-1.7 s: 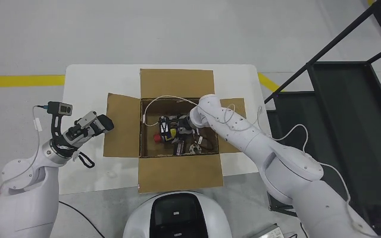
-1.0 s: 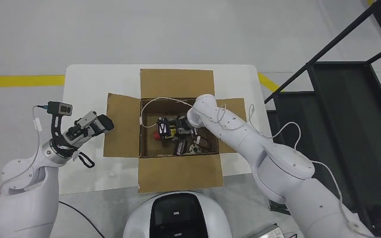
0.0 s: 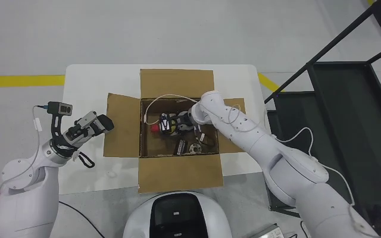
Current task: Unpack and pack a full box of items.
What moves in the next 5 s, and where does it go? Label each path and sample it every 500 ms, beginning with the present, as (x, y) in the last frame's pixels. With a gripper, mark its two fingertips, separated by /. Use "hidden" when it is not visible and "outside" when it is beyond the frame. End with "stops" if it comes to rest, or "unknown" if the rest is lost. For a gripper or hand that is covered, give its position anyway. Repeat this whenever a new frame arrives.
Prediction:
blue spray can with red cap: (167, 126) (166, 124) (166, 124) (166, 124) (166, 122) (197, 119) (221, 119) (251, 114) (277, 114) (282, 117) (278, 119)
robot's right gripper: (172, 137)/(169, 121) (170, 137)/(168, 119) (169, 136)/(167, 117) (169, 136)/(167, 117) (167, 137)/(166, 118) (191, 131)/(196, 108) (214, 135)/(224, 112) (225, 127)/(237, 105) (275, 117)/(289, 104) (275, 119)/(288, 109) (269, 122)/(282, 114)

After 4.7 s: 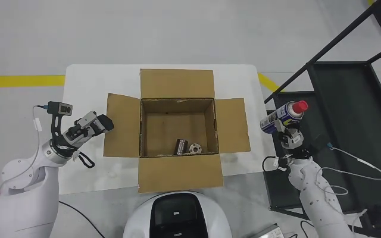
blue spray can with red cap: (282, 117) (276, 121) (270, 124) (265, 128) (265, 131) (265, 131) (265, 131) (265, 131) (267, 128) (270, 123) (274, 109)
robot's right gripper: (275, 119)/(288, 109) (266, 121)/(278, 116) (260, 122)/(273, 118) (256, 127)/(269, 123) (256, 130)/(270, 125) (256, 130)/(270, 125) (256, 130)/(270, 125) (256, 130)/(270, 125) (256, 130)/(270, 125) (260, 125)/(274, 120) (265, 110)/(280, 102)

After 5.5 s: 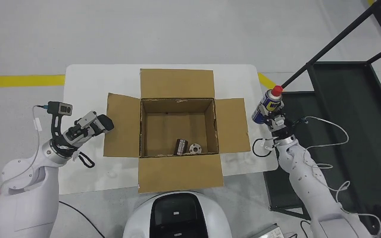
blue spray can with red cap: (267, 105) (263, 112) (263, 112) (263, 112) (262, 116) (261, 120) (261, 126) stops
robot's right gripper: (259, 105)/(272, 99) (255, 111)/(268, 107) (254, 113)/(266, 109) (254, 110)/(267, 107) (252, 113)/(265, 111) (251, 117)/(265, 115) (247, 122)/(273, 117) (255, 119)/(284, 111) (256, 127)/(289, 107) (249, 138)/(280, 111) (227, 136)/(252, 103)

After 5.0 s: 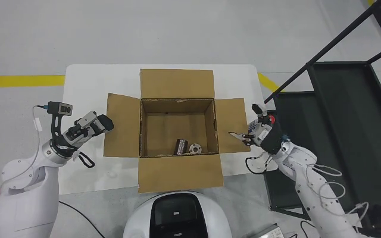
robot's right gripper: (227, 136)/(252, 103) (198, 145)/(208, 107) (198, 146)/(208, 107) (198, 146)/(208, 107) (196, 142)/(196, 102) (193, 144)/(181, 109) (193, 142)/(181, 108) (171, 138)/(173, 101) (170, 135)/(175, 98) (165, 141)/(183, 116) (165, 140)/(183, 115)

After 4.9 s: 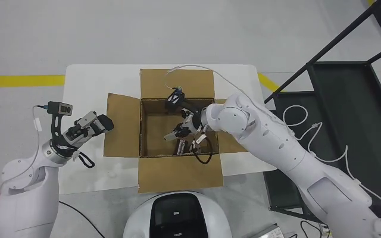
shiny metal cylinder: (181, 147) (181, 147) (181, 147) (181, 147) (181, 147) (181, 147) (181, 147) (180, 147) (178, 142) (178, 128) (170, 125)
robot's right gripper: (165, 140)/(183, 115) (161, 131)/(190, 119) (166, 135)/(197, 130) (162, 135)/(194, 133) (163, 135)/(195, 136) (165, 135)/(196, 137) (165, 139)/(195, 141) (165, 141)/(193, 144) (171, 136)/(181, 137) (173, 121)/(183, 122) (165, 116)/(174, 116)

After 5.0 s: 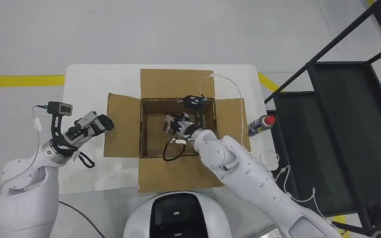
shiny metal cylinder: (170, 125) (170, 124) (170, 124) (172, 123) (210, 130) (229, 133) (257, 138) (280, 143) (277, 149) (263, 154) (260, 156)
robot's right gripper: (165, 116)/(174, 116) (165, 115)/(173, 115) (165, 115)/(173, 115) (165, 114)/(172, 114) (223, 120)/(225, 118) (230, 126)/(231, 123) (249, 125)/(249, 123) (286, 140)/(288, 138) (284, 138)/(287, 136) (260, 151)/(268, 149) (254, 148)/(262, 147)

